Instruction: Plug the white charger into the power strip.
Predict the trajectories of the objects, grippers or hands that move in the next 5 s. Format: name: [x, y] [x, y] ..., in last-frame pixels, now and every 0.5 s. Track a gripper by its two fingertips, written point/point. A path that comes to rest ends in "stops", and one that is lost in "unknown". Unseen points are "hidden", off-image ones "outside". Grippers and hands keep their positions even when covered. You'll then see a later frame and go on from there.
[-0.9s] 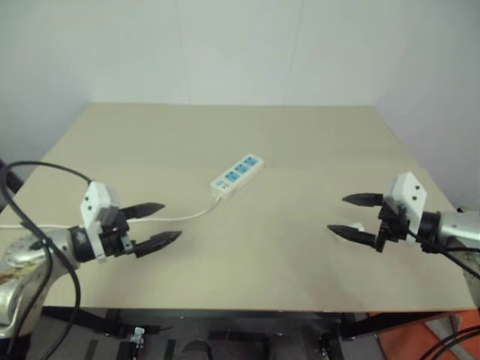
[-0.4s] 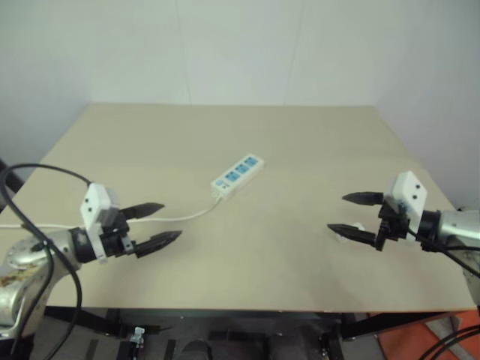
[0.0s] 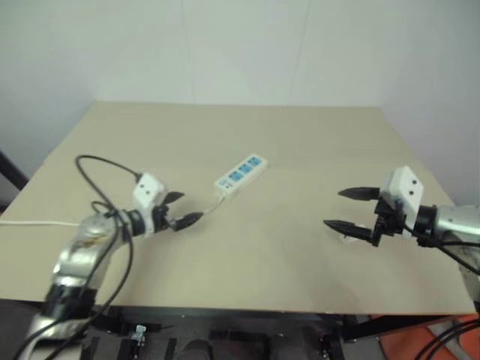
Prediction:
white power strip with blue sockets: [241, 176] [245, 176] [235, 203] [234, 215] [236, 218] [242, 219] [253, 233] [260, 244] [261, 246] stops
white charger: [351, 232] [355, 236] [346, 232] [350, 234] [352, 235] [356, 236] [357, 236] [357, 236] [355, 237] [345, 230] [278, 210]
left gripper: [185, 194]/[204, 213] [215, 198]/[223, 205] [203, 234]/[206, 238] [194, 224]/[205, 248] [209, 217]/[222, 244] [220, 215]/[233, 239] [228, 224]/[237, 250] [234, 231]/[239, 259] stops
right gripper: [337, 193]/[323, 221] [329, 190]/[315, 220] [330, 188]/[316, 219] [326, 187]/[313, 218] [322, 183]/[309, 216] [322, 180]/[309, 214] [327, 194]/[323, 228] [335, 212]/[343, 244] [343, 226]/[352, 249] [335, 225]/[340, 242] [269, 201]/[268, 213]

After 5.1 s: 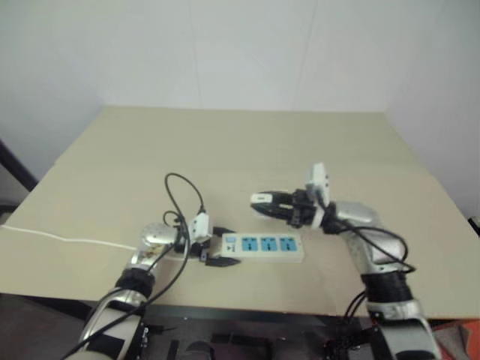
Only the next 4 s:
white charger: [262, 205] [248, 221] [245, 228] [251, 238] [254, 240] [253, 239] [251, 238] stops
left gripper: [236, 232]/[241, 262] [237, 234]/[241, 263] [236, 235]/[240, 264] [239, 237]/[244, 267] [240, 238]/[244, 268] [229, 231]/[231, 262] [211, 220]/[210, 252] [185, 212]/[184, 246] [170, 211]/[173, 245]
right gripper: [253, 196]/[251, 206] [240, 212]/[236, 222] [237, 219]/[234, 230] [243, 227]/[240, 240] [246, 230]/[244, 243] [257, 223]/[254, 241] [274, 211]/[268, 236] [314, 190]/[306, 222] [339, 200]/[331, 231]

